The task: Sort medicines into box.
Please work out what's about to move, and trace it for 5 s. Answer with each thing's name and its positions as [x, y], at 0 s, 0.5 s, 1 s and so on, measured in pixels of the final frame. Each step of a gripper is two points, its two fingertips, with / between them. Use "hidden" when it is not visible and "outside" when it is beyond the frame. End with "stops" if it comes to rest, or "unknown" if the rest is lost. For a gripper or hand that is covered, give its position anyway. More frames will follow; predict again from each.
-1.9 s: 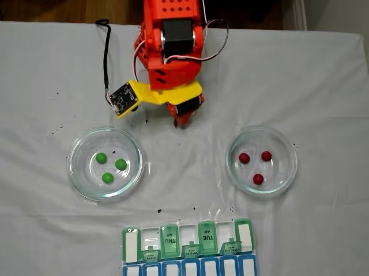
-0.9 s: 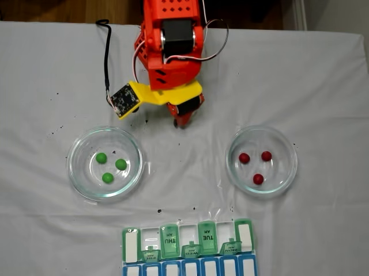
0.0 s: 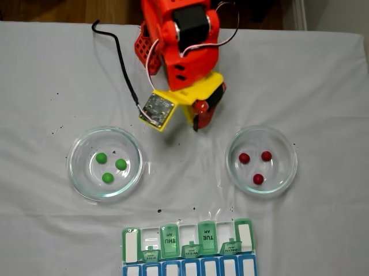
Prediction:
gripper: [192, 127]/[192, 127] [229, 135]/[229, 135] [249, 152]/[249, 152] [262, 140]/[262, 140] [263, 151]/[263, 151] [267, 147]/[278, 151] [261, 148]/[273, 153] [256, 147]/[264, 151] [255, 148]/[267, 154] [259, 149]/[273, 159] [258, 150]/[271, 162]

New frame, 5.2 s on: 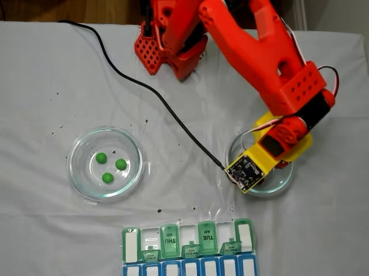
gripper: [259, 150]/[271, 162] [261, 147]/[274, 161] [260, 146]/[273, 160] [261, 144]/[264, 149] [259, 137]/[263, 141] [258, 137]/[262, 141] [257, 136]/[261, 140] [258, 132]/[263, 136] [259, 131]/[264, 135] [261, 135]/[265, 139] [267, 147]/[272, 152]

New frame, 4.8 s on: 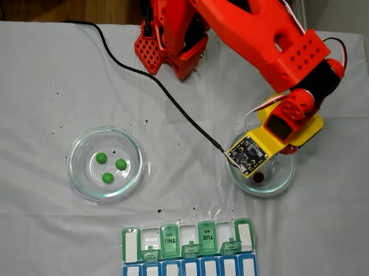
gripper: [265, 140]/[270, 145] [270, 157]/[275, 162] [262, 180]/[266, 186] [248, 196]/[252, 202] [244, 205]/[248, 211] [224, 208]/[227, 215] [227, 221]/[230, 227] [226, 226]/[229, 232] [227, 232]/[234, 244] [230, 206]/[230, 207] [256, 170]/[256, 170]

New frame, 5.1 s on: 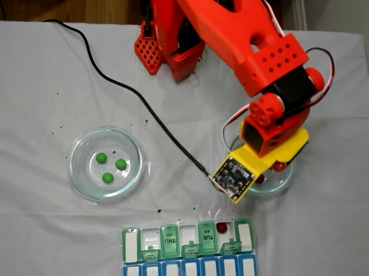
gripper: [258, 164]/[258, 164] [255, 145]/[255, 145] [246, 137]/[256, 145] [243, 137]/[252, 145] [244, 130]/[254, 140] [241, 129]/[252, 140] [239, 129]/[247, 138] [237, 128]/[241, 132] [236, 134]/[240, 139] [236, 142]/[241, 147] [238, 141]/[243, 146]

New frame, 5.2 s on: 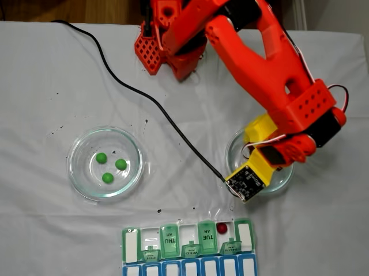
gripper: [241, 136]/[245, 140] [244, 131]/[249, 136] [240, 143]/[245, 148] [238, 143]/[243, 148] [232, 146]/[237, 150] [230, 143]/[234, 147] [232, 146]/[236, 151] [231, 141]/[235, 146] [235, 136]/[239, 140] [238, 140]/[242, 144] [236, 142]/[241, 147]

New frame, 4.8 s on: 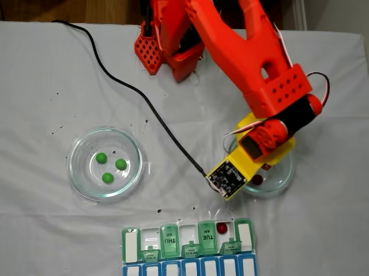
gripper: [236, 142]/[241, 147] [245, 144]/[250, 149] [237, 194]/[242, 201] [196, 207]/[200, 214] [182, 211]/[185, 218] [182, 217]/[185, 224] [182, 227]/[185, 235] [183, 217]/[191, 233] [185, 213]/[194, 229] [218, 177]/[228, 188] [240, 155]/[251, 164]

